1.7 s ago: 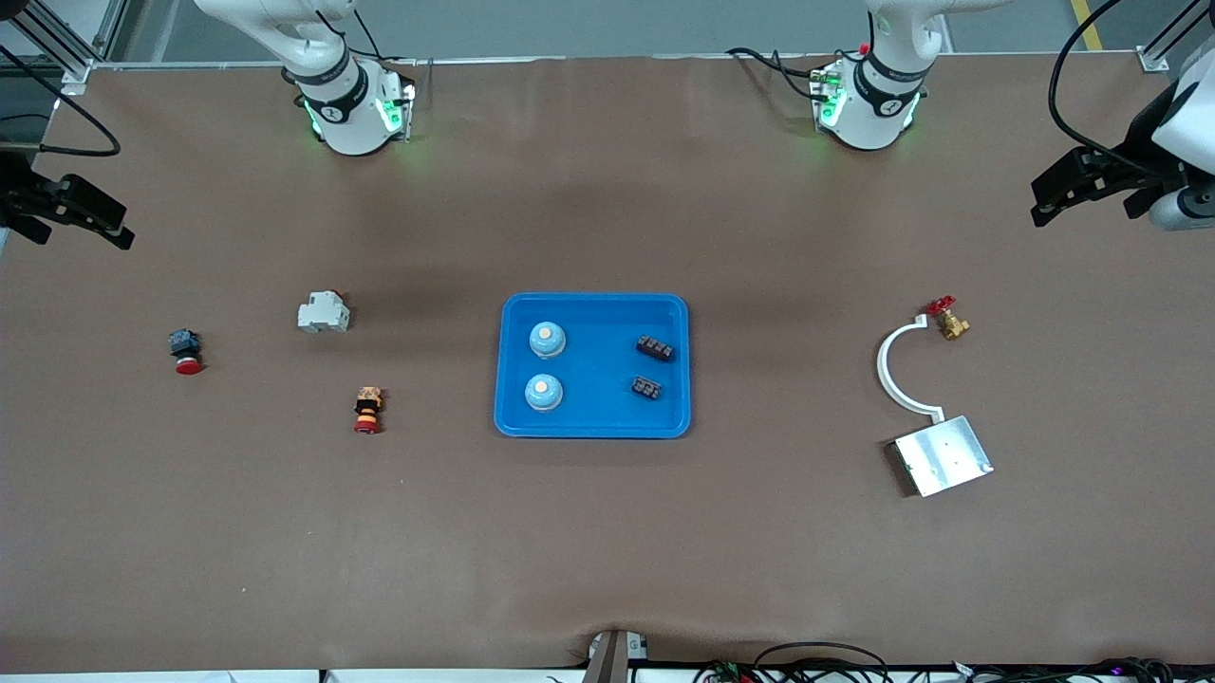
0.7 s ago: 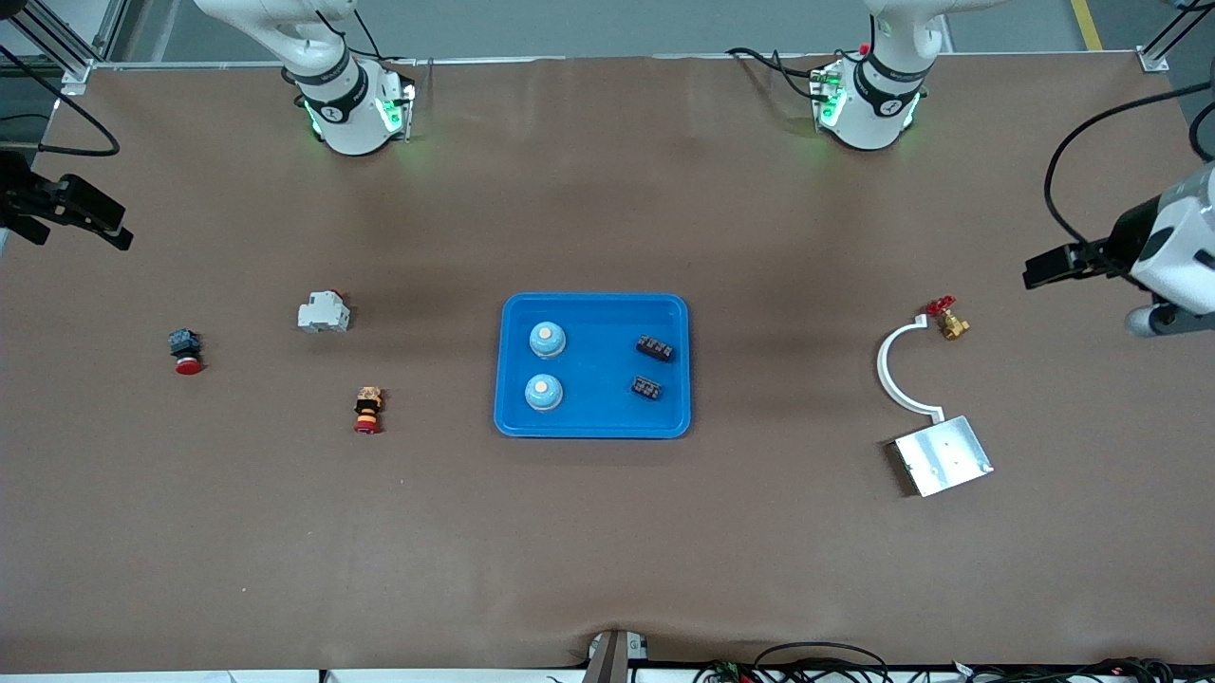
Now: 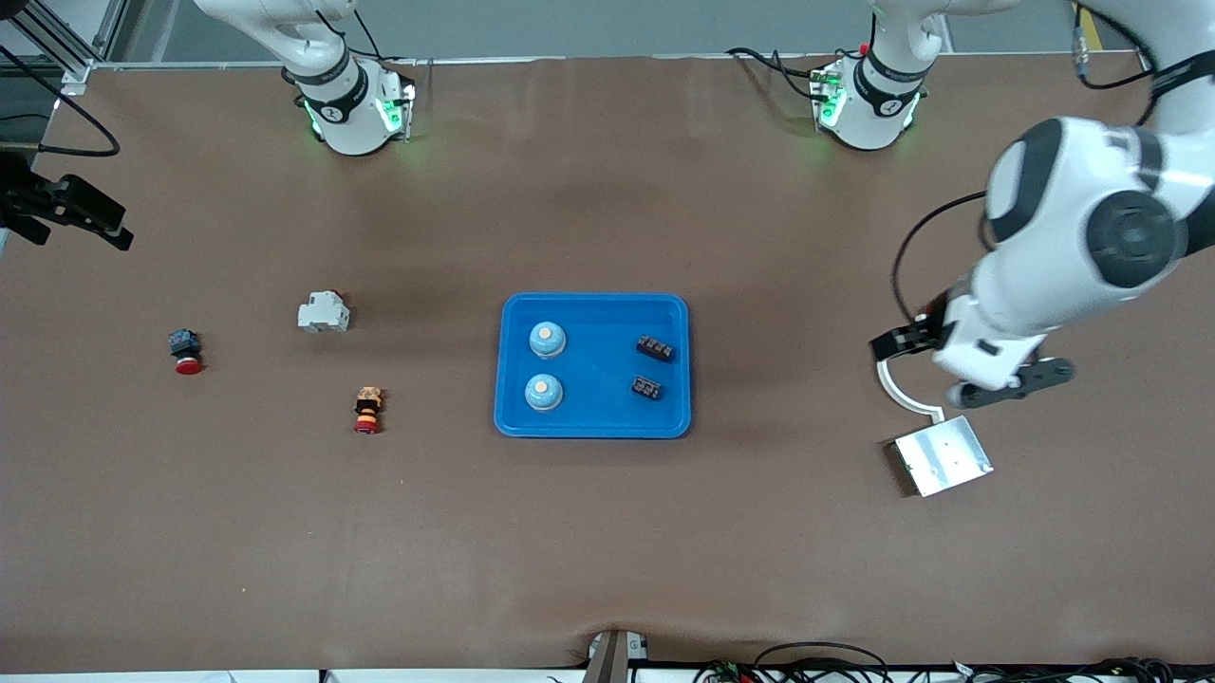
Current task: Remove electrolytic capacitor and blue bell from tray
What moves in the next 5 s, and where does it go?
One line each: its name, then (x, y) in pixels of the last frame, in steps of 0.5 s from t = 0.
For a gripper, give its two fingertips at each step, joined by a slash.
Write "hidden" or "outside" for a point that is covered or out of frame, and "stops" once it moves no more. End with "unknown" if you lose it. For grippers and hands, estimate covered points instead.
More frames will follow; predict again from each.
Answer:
light blue bell: (547, 340) (547, 340) (547, 340) (547, 340) (547, 340) (547, 340) (547, 340) (546, 340) (528, 336) (510, 333) (409, 340)
black electrolytic capacitor: (655, 349) (655, 349) (655, 349) (655, 349) (655, 349) (655, 350) (687, 367) (765, 387) (842, 384) (919, 382) (931, 377)
robot's left gripper: (886, 352)/(948, 335) (755, 366)/(808, 340) (680, 380)/(720, 345) (658, 375)/(679, 338) (651, 363)/(664, 329) (651, 355)/(657, 337) (660, 370)/(665, 353) (774, 382)/(782, 364) (885, 376)/(896, 360) (931, 384)/(943, 371) (932, 375)/(944, 363)
robot's right gripper: (51, 239)/(128, 244) (52, 239)/(128, 244) (128, 245)/(197, 255) (287, 267)/(342, 285) (420, 289)/(468, 310) (486, 318)/(528, 340) (518, 323)/(558, 346) (529, 328)/(568, 350) (536, 334)/(564, 349) (502, 320)/(534, 336) (393, 333)/(429, 343)

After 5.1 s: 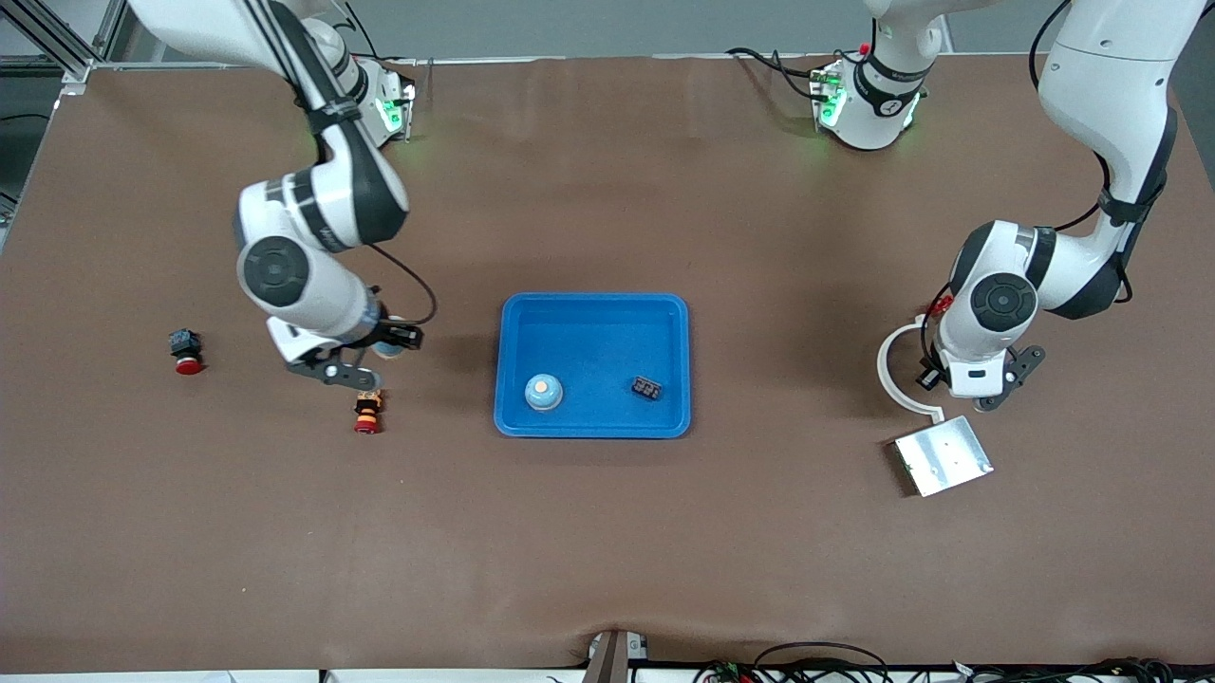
light blue bell: (387, 341) (313, 327) (280, 323) (247, 319) (240, 317) (239, 317) hidden (239, 317) stops
black electrolytic capacitor: (647, 389) (647, 389) (647, 389) (647, 389) (647, 389) (645, 389) (653, 403) (702, 416) (771, 409) (819, 400) (835, 402)
robot's left gripper: (933, 375)/(945, 361) (928, 390)/(961, 354) (865, 406)/(899, 366) (744, 416)/(769, 372) (654, 407)/(674, 370) (644, 395)/(660, 364) (645, 398)/(653, 383) (701, 428)/(708, 411) (781, 405)/(793, 390) (833, 394)/(846, 382) (843, 402)/(856, 390)
robot's right gripper: (374, 334)/(410, 343) (295, 324)/(330, 326) (228, 319)/(262, 317) (224, 322)/(257, 319) (224, 321)/(256, 318) (213, 321)/(259, 317) (230, 331)/(279, 331) (360, 315)/(407, 331) (469, 334)/(512, 359) (511, 371)/(550, 400) (514, 377)/(552, 406)

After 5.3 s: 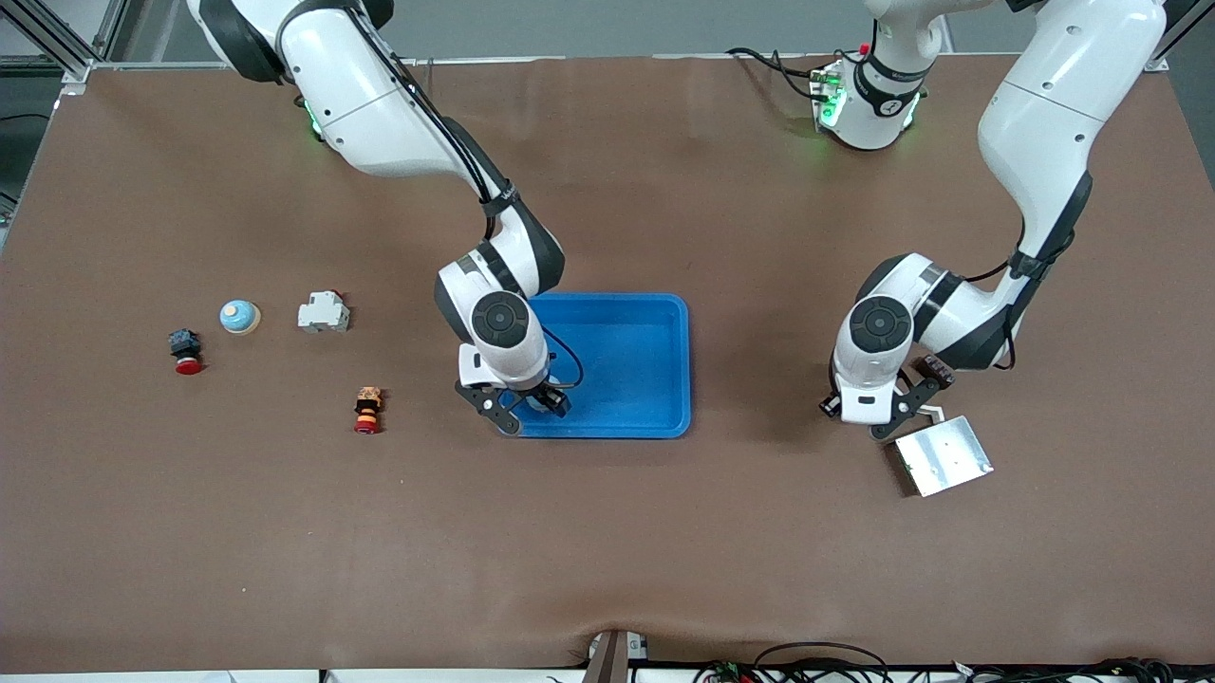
light blue bell: (543, 393) (543, 393) (542, 388) (512, 387) (396, 390) (323, 381) (302, 383) (300, 382) (299, 386) stops
robot's left gripper: (839, 409)/(864, 386) (852, 424)/(894, 391) (880, 420)/(933, 390) (942, 407)/(1010, 381) (972, 383)/(1045, 359) (1018, 360)/(1100, 344) (1061, 290)/(1145, 279) (1053, 229)/(1136, 220) stops
robot's right gripper: (517, 378)/(555, 407) (527, 388)/(553, 409) (549, 378)/(575, 398) (493, 389)/(523, 408) (370, 396)/(404, 406) (301, 389)/(334, 393) (284, 388)/(316, 390) (282, 386)/(314, 388) (283, 392)/(314, 395) (282, 401)/(315, 404) (260, 413)/(308, 417)

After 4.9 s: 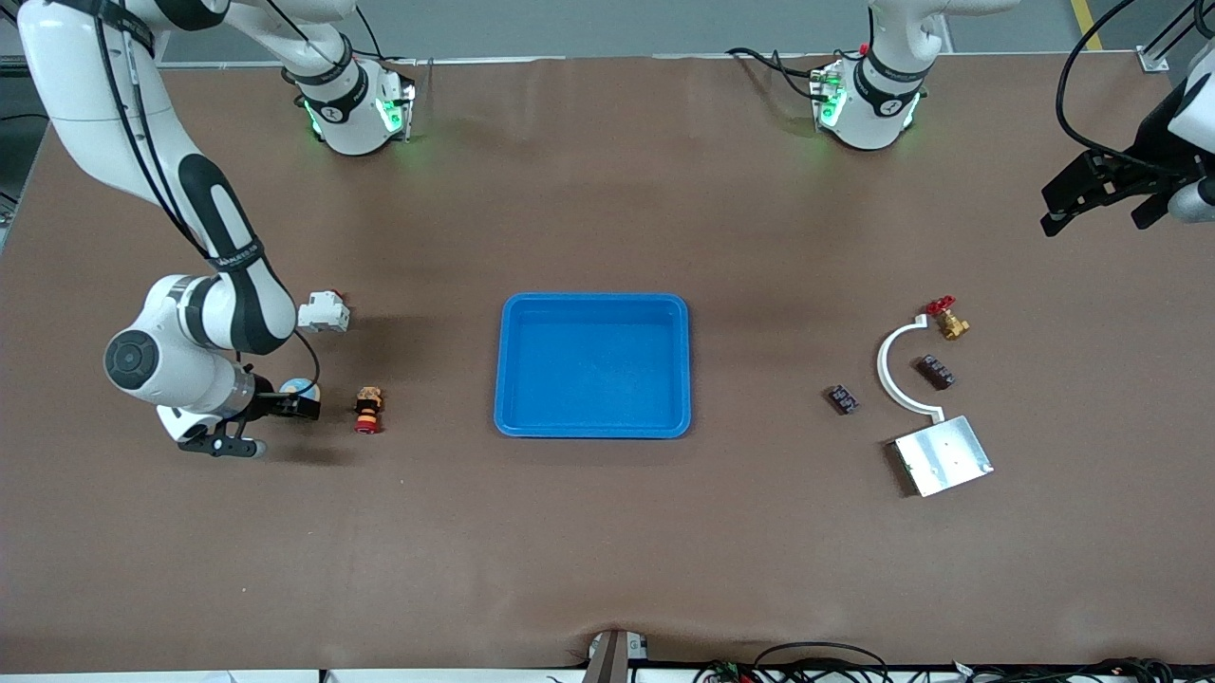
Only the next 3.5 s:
robot's right gripper: (267, 410)/(314, 414) (214, 406)/(268, 409) (126, 350)/(194, 351) (69, 289)/(146, 291) (44, 259)/(123, 265) (45, 259)/(124, 265) (54, 260)/(131, 265) (64, 265)/(138, 268)

